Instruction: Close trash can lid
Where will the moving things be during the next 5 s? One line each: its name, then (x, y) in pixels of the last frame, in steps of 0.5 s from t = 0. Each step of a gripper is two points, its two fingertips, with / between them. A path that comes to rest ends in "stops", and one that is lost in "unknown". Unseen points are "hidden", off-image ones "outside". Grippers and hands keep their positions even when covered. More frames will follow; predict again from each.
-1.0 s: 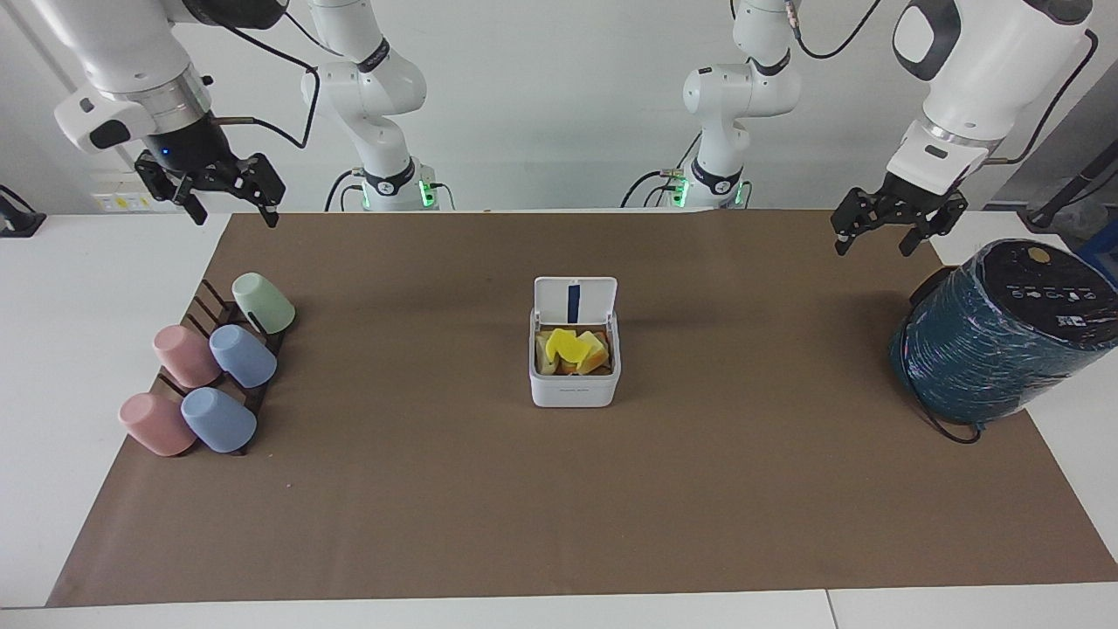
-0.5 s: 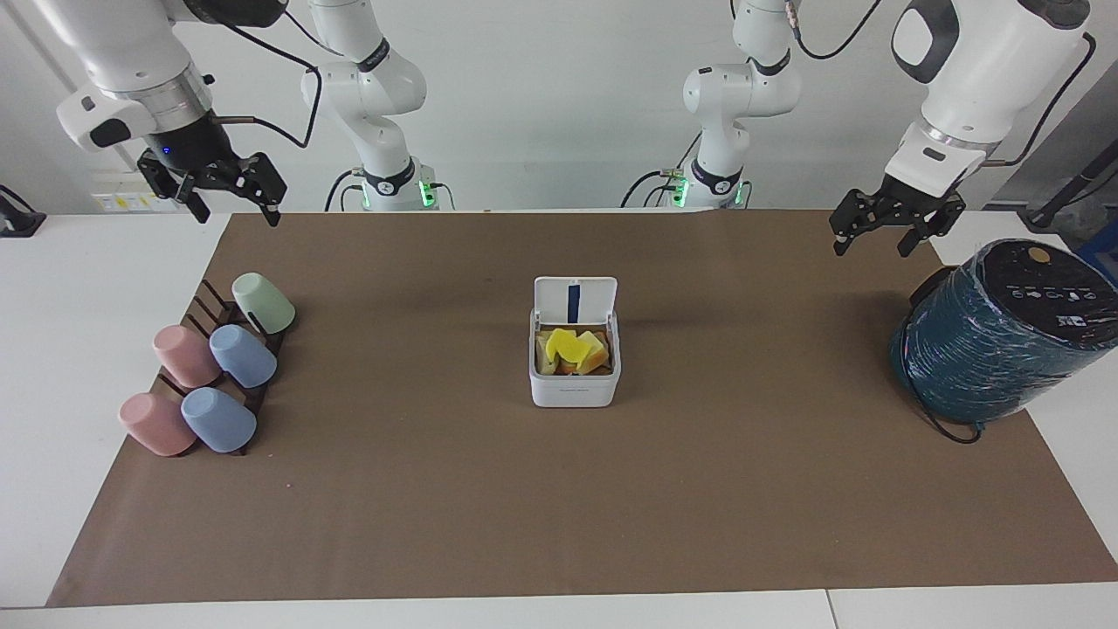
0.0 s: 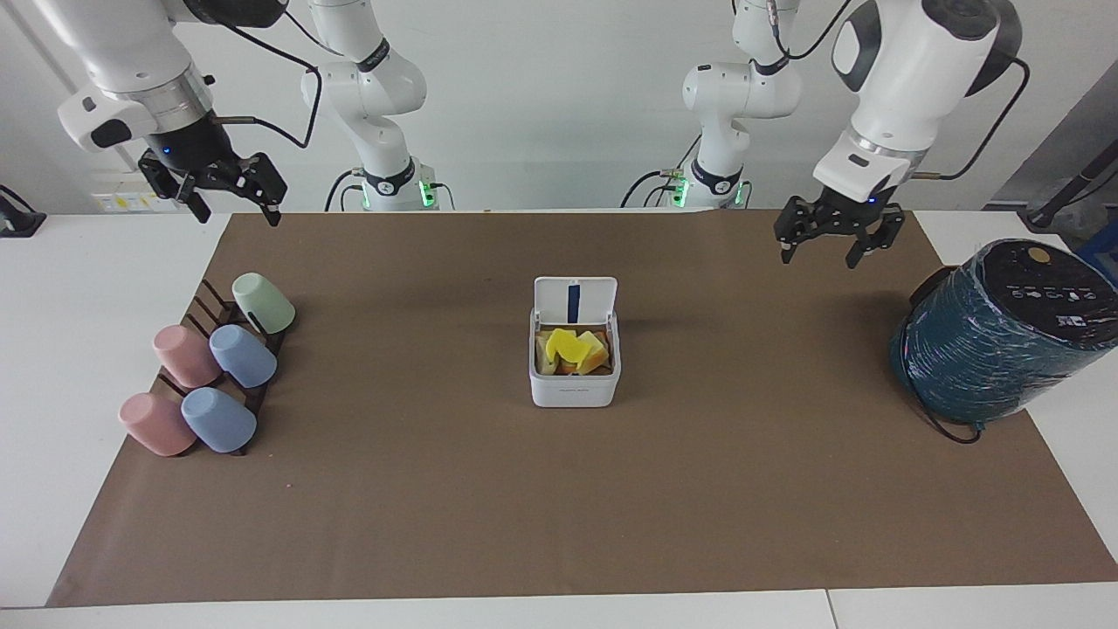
white trash can lid: (575, 301) (575, 301) (575, 301) (575, 304) (573, 321) (573, 337) stops
robot's left gripper: (787, 260)/(847, 263) (676, 252)/(706, 256) (624, 250)/(624, 250) (598, 284)/(599, 284) (590, 322)/(591, 322) (581, 348)/(582, 348) (574, 351)/(574, 351) (567, 354)/(568, 354) (619, 318)/(620, 318) (717, 321)/(755, 322) (789, 307)/(846, 305)

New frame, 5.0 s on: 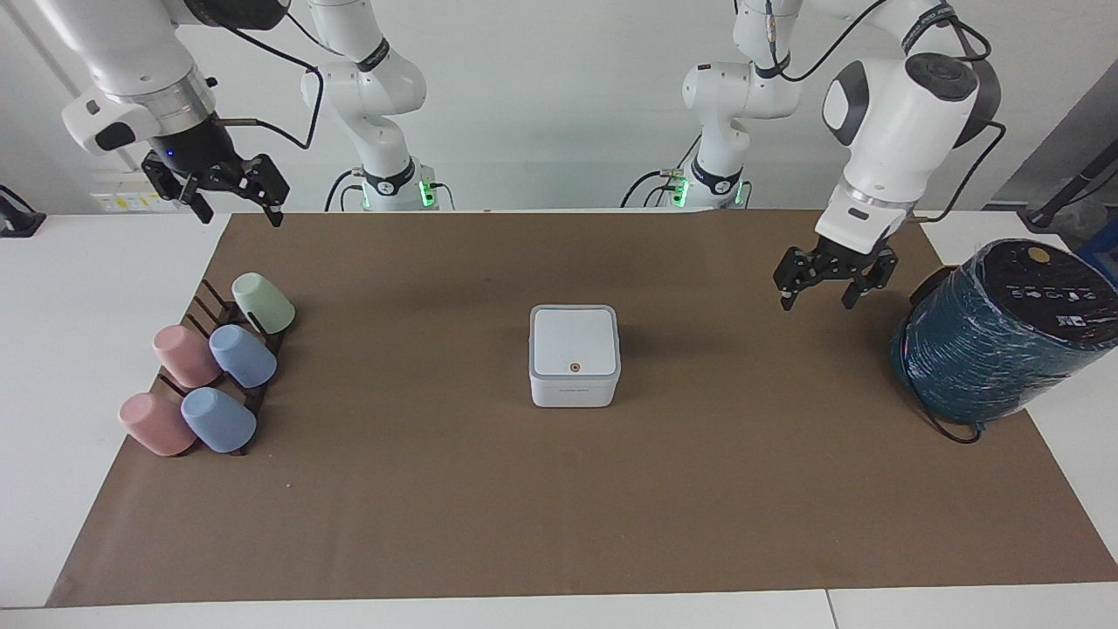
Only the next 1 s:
robot's left gripper: (787, 308)/(844, 306) (862, 267)/(925, 266) (872, 256)/(935, 255)

